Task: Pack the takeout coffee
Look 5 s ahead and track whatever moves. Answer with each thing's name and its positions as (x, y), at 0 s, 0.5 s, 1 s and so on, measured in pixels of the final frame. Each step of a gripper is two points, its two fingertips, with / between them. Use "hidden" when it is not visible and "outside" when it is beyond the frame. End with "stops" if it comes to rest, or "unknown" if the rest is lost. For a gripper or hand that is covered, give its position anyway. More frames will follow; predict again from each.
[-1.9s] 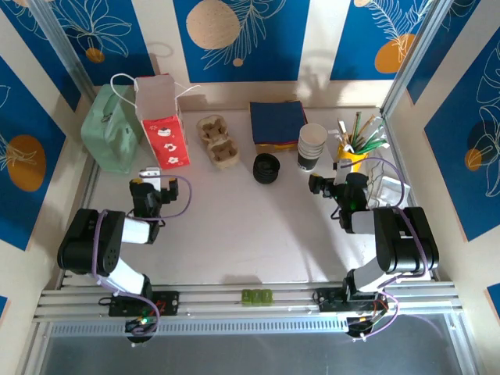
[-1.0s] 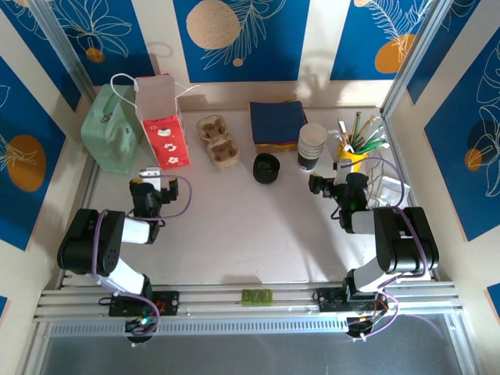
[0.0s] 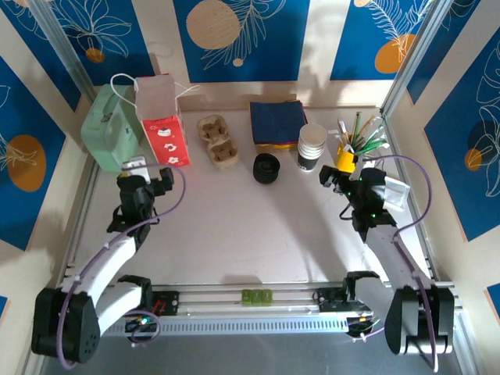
green paper cup: (312, 141) (312, 141) (312, 141) (312, 141) (312, 141) (312, 141) (312, 141) (312, 141) (311, 141) (308, 135) (309, 118)
stack of paper cups: (311, 149) (311, 149) (311, 149) (311, 149) (311, 149) (311, 149) (311, 149) (311, 149) (310, 149) (306, 145) (302, 145)
robot's left gripper: (133, 172)/(163, 166) (164, 178)/(189, 170) (204, 182)/(229, 179) (206, 175)/(231, 172) (204, 180)/(229, 177) (204, 180)/(229, 177) (204, 180)/(229, 178) (203, 181)/(228, 178) stops
robot's right gripper: (328, 168)/(354, 173) (329, 160)/(352, 174) (316, 144)/(341, 157) (323, 129)/(339, 138) (322, 132)/(333, 137) (321, 134)/(331, 139) (322, 135)/(330, 138) (321, 136)/(329, 140) (323, 138)/(326, 139) (323, 132)/(323, 132) (326, 116)/(327, 116)

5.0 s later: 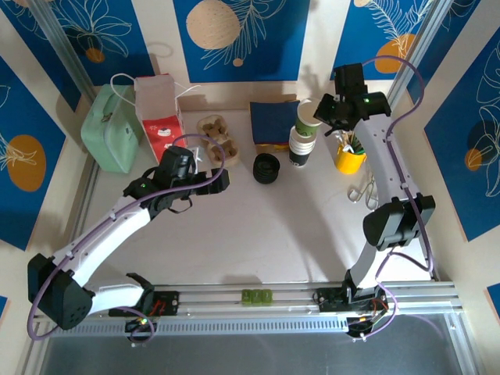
green paper cup: (309, 118) (298, 115) (277, 162) (260, 197) (252, 215) stops
robot's left gripper: (199, 180)/(225, 177) (195, 180)/(222, 178) (183, 179)/(211, 177) (176, 186)/(204, 182) (175, 188)/(203, 185) (177, 185)/(205, 182) (176, 180)/(205, 177) (186, 169)/(215, 166) (214, 158)/(240, 156) (233, 155)/(255, 154) (242, 159)/(260, 159)
robot's right gripper: (326, 116)/(327, 116) (319, 113)/(319, 113) (293, 160)/(293, 160) (274, 189)/(274, 189) (267, 206)/(267, 206) (266, 208)/(268, 208) (263, 204)/(273, 203) (281, 185)/(296, 186) (311, 198)/(329, 201) (319, 214)/(335, 219) (315, 210)/(332, 215)

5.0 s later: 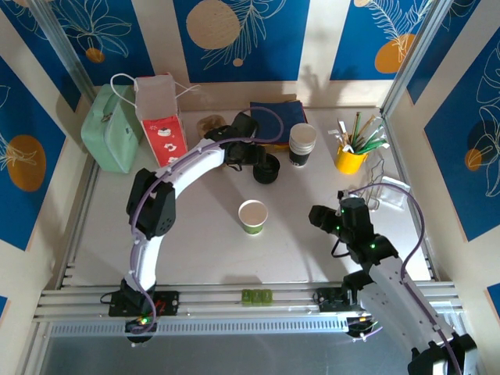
black cup lid: (266, 166) (266, 166) (266, 166) (267, 166) (269, 165) (265, 158) (242, 149) (223, 169) (215, 182) stops
robot's left gripper: (243, 159)/(260, 159) (251, 160)/(264, 161) (255, 162)/(262, 163) (256, 163)/(262, 164) (258, 163)/(261, 163) (257, 155)/(259, 155) (226, 150)/(227, 150) (209, 172)/(209, 172) (204, 183)/(205, 183) stops
robot's right gripper: (315, 210)/(332, 215) (314, 210)/(330, 215) (313, 210)/(330, 215) (313, 210)/(330, 215) (313, 210)/(330, 215) (307, 209)/(323, 211) (277, 196)/(292, 186) (246, 181)/(253, 162) (241, 184)/(241, 163) (235, 182)/(233, 163) (234, 186)/(231, 169)

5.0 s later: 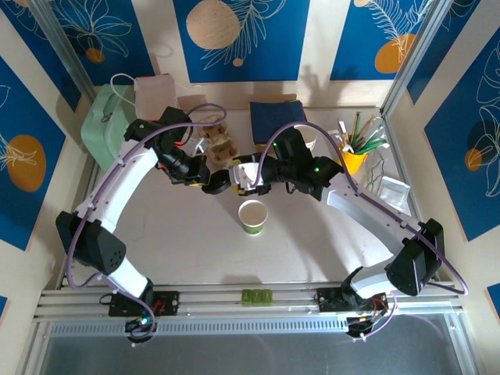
black cup lid: (217, 182) (217, 183) (217, 183) (216, 184) (220, 187) (227, 181) (243, 179) (254, 191) (257, 202) (259, 207) (259, 211)
robot's left gripper: (206, 184)/(207, 184) (207, 186)/(208, 185) (207, 186)/(208, 186) (206, 184)/(209, 184) (190, 167)/(205, 165) (174, 163)/(193, 161) (173, 161)/(192, 159) (171, 162)/(191, 160) (173, 165)/(193, 163) stops
robot's right gripper: (234, 186)/(231, 169) (231, 184)/(228, 172) (231, 187)/(228, 173) (230, 183)/(229, 181) (233, 184)/(233, 184) (239, 183)/(239, 183) (249, 171)/(249, 171) (268, 188)/(268, 188) (270, 201)/(270, 201) (271, 203)/(271, 203) (271, 207)/(272, 208)

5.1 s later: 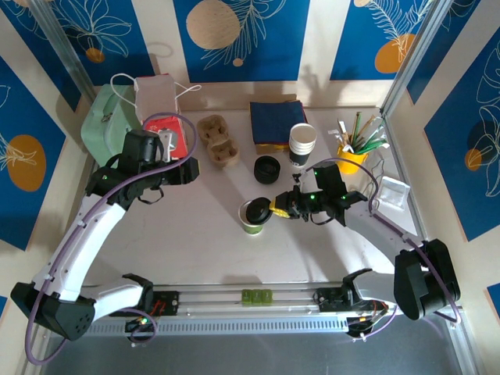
robot's left gripper: (175, 167)/(195, 166) (176, 168)/(196, 167) (177, 169)/(197, 168) (178, 170)/(198, 168) (179, 170)/(199, 169) (186, 172)/(205, 171) (204, 186)/(220, 186) (217, 198)/(233, 198) (225, 203)/(240, 203) (230, 207)/(244, 208) (231, 209)/(245, 210)
robot's right gripper: (271, 207)/(272, 208) (272, 208)/(274, 210) (270, 210)/(273, 213) (267, 211)/(271, 214) (267, 211)/(271, 215) (274, 201)/(281, 205) (274, 198)/(287, 205) (268, 205)/(287, 215) (260, 205)/(281, 213) stops

